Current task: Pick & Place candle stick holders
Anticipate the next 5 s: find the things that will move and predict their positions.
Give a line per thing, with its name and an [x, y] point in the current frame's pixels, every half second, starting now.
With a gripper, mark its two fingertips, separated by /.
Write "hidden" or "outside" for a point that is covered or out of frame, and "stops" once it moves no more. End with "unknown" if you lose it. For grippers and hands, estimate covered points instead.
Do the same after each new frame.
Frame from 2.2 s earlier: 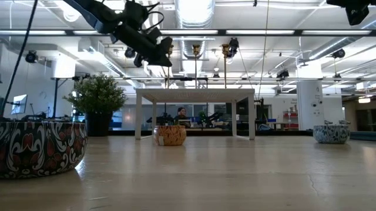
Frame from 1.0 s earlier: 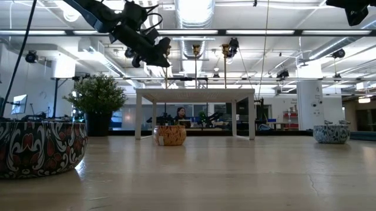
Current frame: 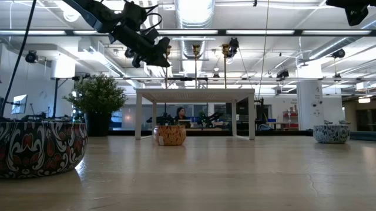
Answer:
robot's left gripper: [168, 65]/[168, 65] [164, 68]/[169, 67] [160, 69]/[167, 67] [140, 48]/[146, 45] [123, 15]/[120, 2] [119, 28]/[109, 11] [120, 39]/[111, 23] [132, 25]/[122, 13] [123, 33]/[116, 24] [104, 39]/[96, 30] [101, 46]/[93, 37]
robot's right gripper: [327, 1]/[326, 2] [327, 1]/[326, 2] [327, 1]/[326, 2] [327, 1]/[326, 3] outside/[325, 1] [322, 43]/[321, 46] [308, 62]/[307, 65] [329, 95]/[328, 93] [333, 110]/[332, 109] [329, 122]/[335, 124] [331, 136]/[339, 138]

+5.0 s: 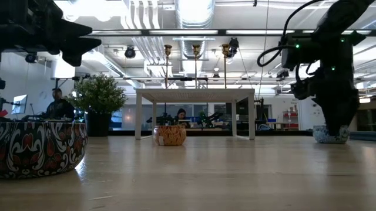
blue and white patterned candle tin: [331, 134] [329, 135] [328, 135] [327, 135] [329, 130] [322, 113] [275, 71] [238, 68] [220, 77] [217, 82] [216, 83]
robot's right gripper: [331, 136]/[339, 138] [319, 140]/[326, 142] [321, 142]/[326, 143] [322, 140]/[327, 142] [325, 141]/[328, 141] [321, 122]/[324, 124] [267, 66]/[271, 75] [233, 73]/[235, 78] [216, 79]/[218, 84] [213, 87]/[214, 91] [213, 87]/[215, 92]

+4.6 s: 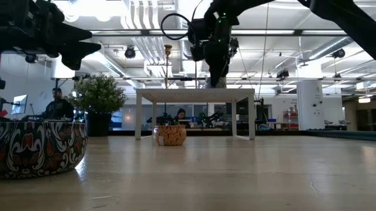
robot's left gripper: [101, 51]/[93, 42] [101, 51]/[93, 42] [101, 51]/[93, 42] [101, 51]/[93, 42] [102, 52]/[95, 42] [106, 19]/[97, 8] [125, 37]/[118, 30] [132, 54]/[126, 49] [156, 72]/[152, 69] [166, 95]/[161, 93] [170, 111]/[162, 109]
robot's right gripper: [213, 87]/[215, 91] [213, 87]/[215, 91] [216, 82]/[217, 86] [218, 49]/[218, 57] [241, 1]/[239, 20] [295, 12]/[287, 30] outside/[293, 2] outside/[310, 3] outside/[314, 4] stops

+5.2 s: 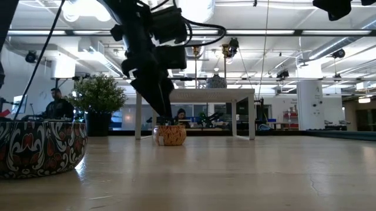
orange patterned candle tin: [170, 135] [173, 135] [173, 135] [173, 135] [171, 135] [170, 135] [169, 125] [176, 77] [180, 71] [183, 76] [186, 74]
robot's left gripper: [170, 116]/[163, 114] [174, 128]/[167, 127] [181, 109]/[178, 103] [179, 114]/[177, 109] [175, 138]/[172, 137] [177, 144]/[175, 145] [172, 135]/[170, 135] [178, 87]/[178, 80] [181, 70]/[184, 64] [184, 81]/[188, 78] [189, 77]/[192, 75]
robot's right gripper: outside/[313, 4] outside/[313, 4] outside/[313, 7] outside/[313, 10] stops

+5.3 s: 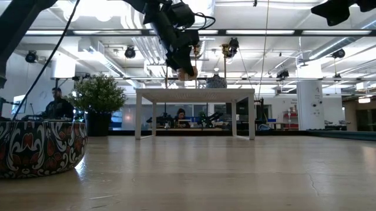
orange patterned candle tin: [187, 73] [188, 75] [190, 79] [191, 82] [194, 83] [196, 84] stops
robot's left gripper: [189, 77]/[191, 75] [191, 75]/[194, 73] [187, 87]/[190, 87] [191, 86]/[194, 86] [195, 87]/[199, 86] [196, 87]/[200, 86] [195, 89]/[199, 88] [196, 90]/[199, 90] [193, 90]/[198, 91] [192, 89]/[197, 91] [191, 87]/[197, 90]
robot's right gripper: outside/[312, 11] outside/[309, 14] outside/[308, 13] outside/[308, 14] outside/[308, 17] stops

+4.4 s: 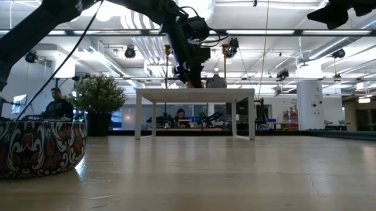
robot's left gripper: [193, 90]/[198, 91] [191, 88]/[197, 91] [190, 77]/[196, 78] [179, 39]/[182, 34] outside [143, 19]/outside [118, 82]/[104, 65] [127, 82]/[114, 60] [95, 92]/[58, 63] [72, 129]/[4, 106] [57, 160]/outside

